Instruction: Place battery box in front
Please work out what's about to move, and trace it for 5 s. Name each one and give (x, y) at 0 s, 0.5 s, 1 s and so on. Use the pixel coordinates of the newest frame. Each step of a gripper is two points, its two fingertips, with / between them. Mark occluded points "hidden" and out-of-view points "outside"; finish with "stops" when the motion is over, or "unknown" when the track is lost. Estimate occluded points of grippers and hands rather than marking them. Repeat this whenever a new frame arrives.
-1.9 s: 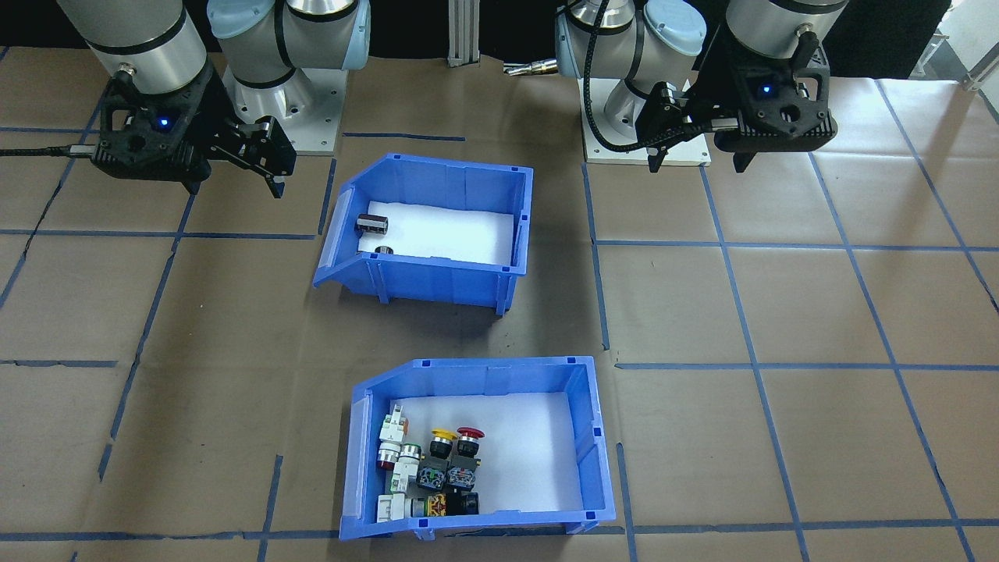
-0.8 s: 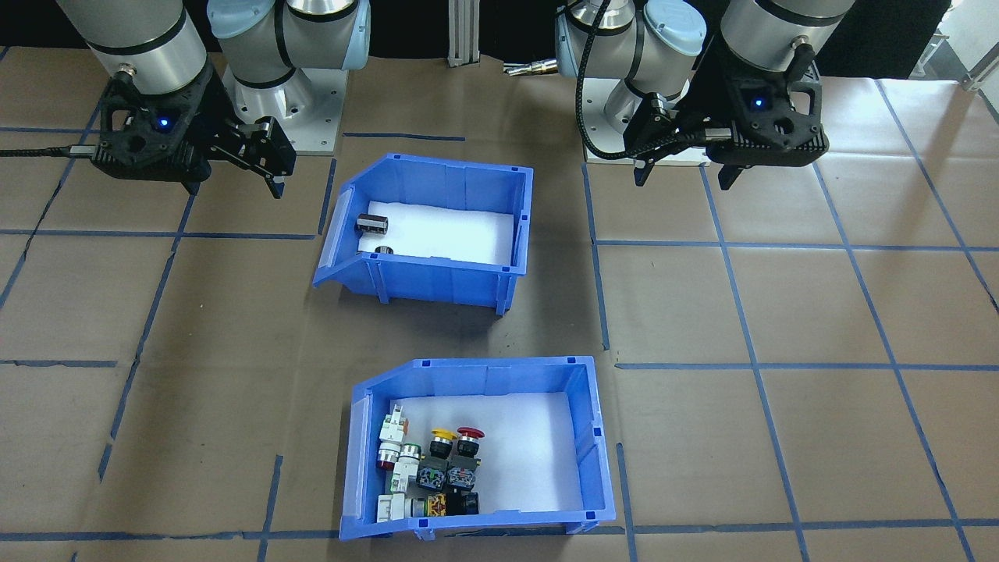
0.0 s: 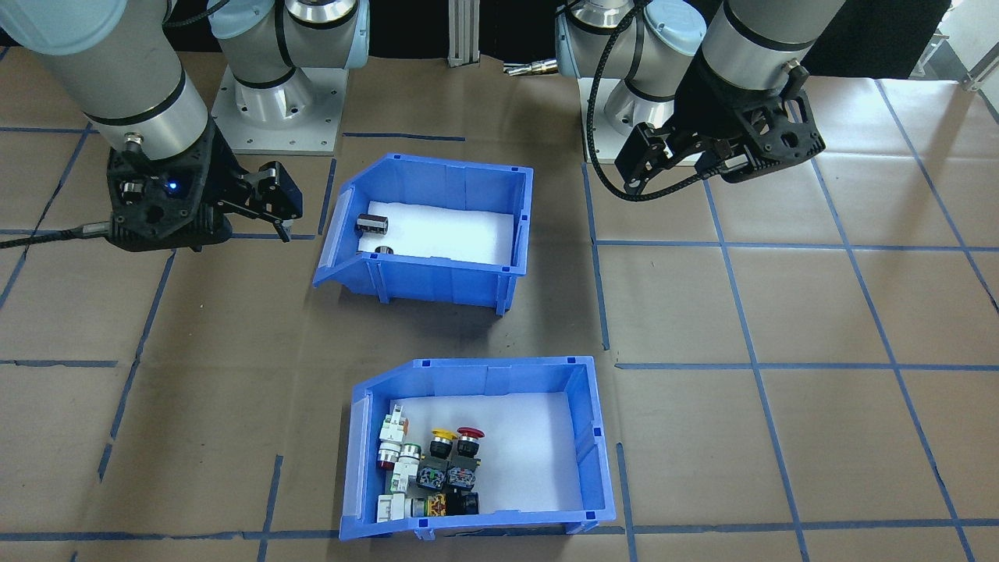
blue bin with black batteries: (429, 234) (429, 234) (429, 234) (429, 234) (429, 234) (429, 234) (429, 234) (444, 240) (475, 253) (506, 265) (528, 302)
blue bin with push buttons: (478, 448) (478, 448) (478, 448) (478, 448) (478, 448) (478, 448) (477, 454) (422, 454) (307, 439) (193, 424) (125, 384)
robot's left gripper: (694, 169)/(631, 190) (611, 108)/(576, 147) (533, 93)/(519, 136) (487, 112)/(481, 152) (465, 135)/(460, 175) (462, 142)/(456, 182) (460, 159)/(456, 185) (452, 177)/(452, 177) (458, 176)/(458, 176) (507, 196)/(507, 196) (558, 233)/(558, 233)
robot's right gripper: (287, 237)/(204, 250) (319, 274)/(245, 321) (389, 310)/(347, 381) (482, 319)/(470, 388) (504, 320)/(504, 383) (508, 360)/(508, 411) (501, 389)/(501, 392) (494, 391)/(494, 392) (398, 379)/(398, 380) (241, 362)/(240, 363) (122, 298)/(122, 298)

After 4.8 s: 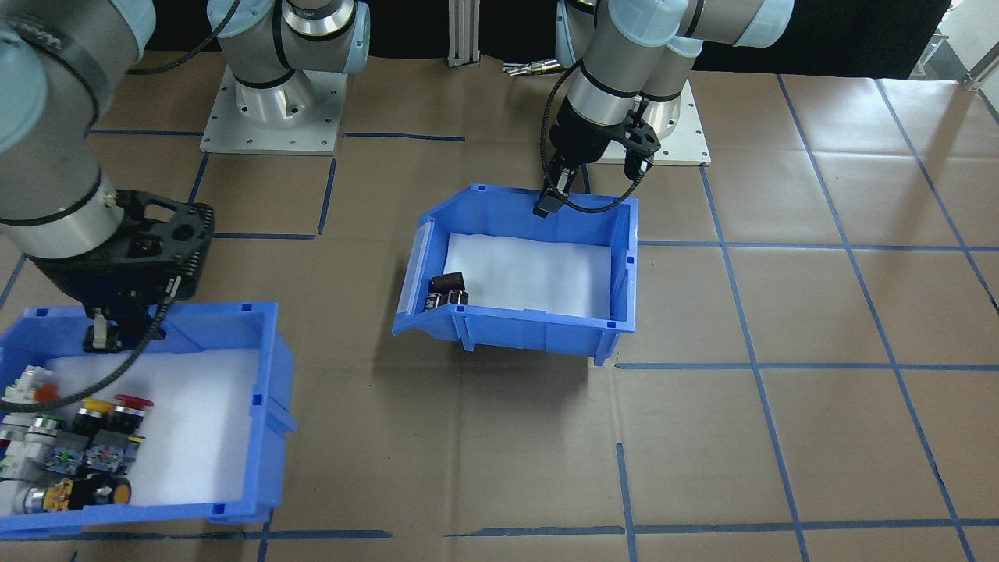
blue bin with black batteries: (521, 272) (534, 335) (487, 433) (421, 492) (401, 494) (420, 486) stops
blue bin with push buttons: (134, 417) (115, 350) (125, 311) (160, 280) (219, 253) (293, 237) (330, 223) (373, 229) (411, 235) (415, 240) (417, 242)
robot's left gripper: (538, 214)/(538, 214) (563, 262)/(563, 262) (513, 354)/(513, 354) (432, 429)/(431, 436) (420, 396)/(416, 419) (453, 392)/(447, 433) (522, 344)/(512, 396) (643, 262)/(597, 301) (702, 203)/(627, 209) (705, 177)/(629, 171) (707, 192)/(630, 187)
robot's right gripper: (164, 334)/(164, 335) (117, 271)/(116, 271) (150, 242)/(150, 243) (179, 220)/(179, 221) (240, 195)/(239, 197) (314, 180)/(314, 181) (357, 166)/(357, 167) (396, 170)/(395, 171) (426, 169)/(424, 191) (427, 157)/(422, 195) (410, 145)/(398, 180)

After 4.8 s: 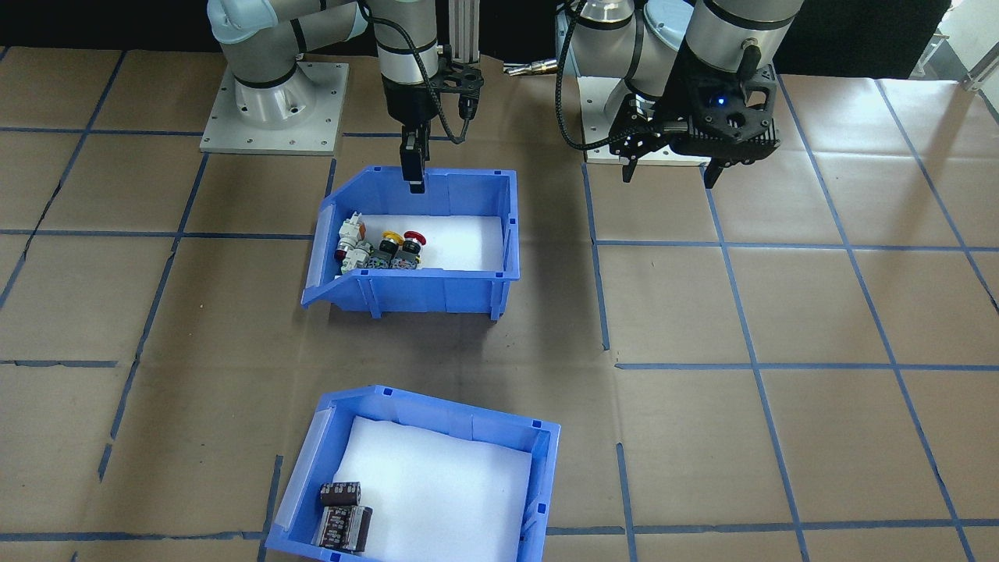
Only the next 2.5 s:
robot's left gripper: (706, 183)/(630, 177) (707, 198)/(631, 193) (707, 210)/(631, 207) (716, 231)/(639, 229) stops
robot's right gripper: (423, 154)/(417, 191) (377, 135)/(354, 170) (323, 135)/(263, 165) (305, 173)/(225, 187) (295, 201)/(217, 203) (284, 212)/(209, 208)

